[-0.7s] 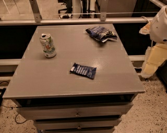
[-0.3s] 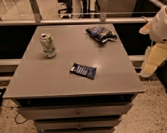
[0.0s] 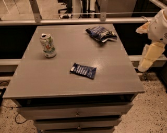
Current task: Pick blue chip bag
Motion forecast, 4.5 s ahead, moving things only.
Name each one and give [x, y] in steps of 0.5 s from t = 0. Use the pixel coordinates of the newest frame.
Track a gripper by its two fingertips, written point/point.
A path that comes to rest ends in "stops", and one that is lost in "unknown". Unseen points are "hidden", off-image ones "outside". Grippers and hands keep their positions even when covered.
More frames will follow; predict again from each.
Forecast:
blue chip bag: [101, 34] [101, 34] [101, 34] [101, 34] [101, 34] [101, 34] [101, 33] [98, 34] [94, 30] [90, 25]
robot gripper with yellow fingers: [141, 70]/[136, 31] [124, 59]/[126, 27] [109, 50]/[115, 22] [99, 43]/[108, 19] [97, 39]/[107, 20] [99, 41]/[108, 24] [100, 44]/[108, 28] [101, 38]/[104, 31] [100, 31]/[101, 28] [98, 24]/[99, 21]

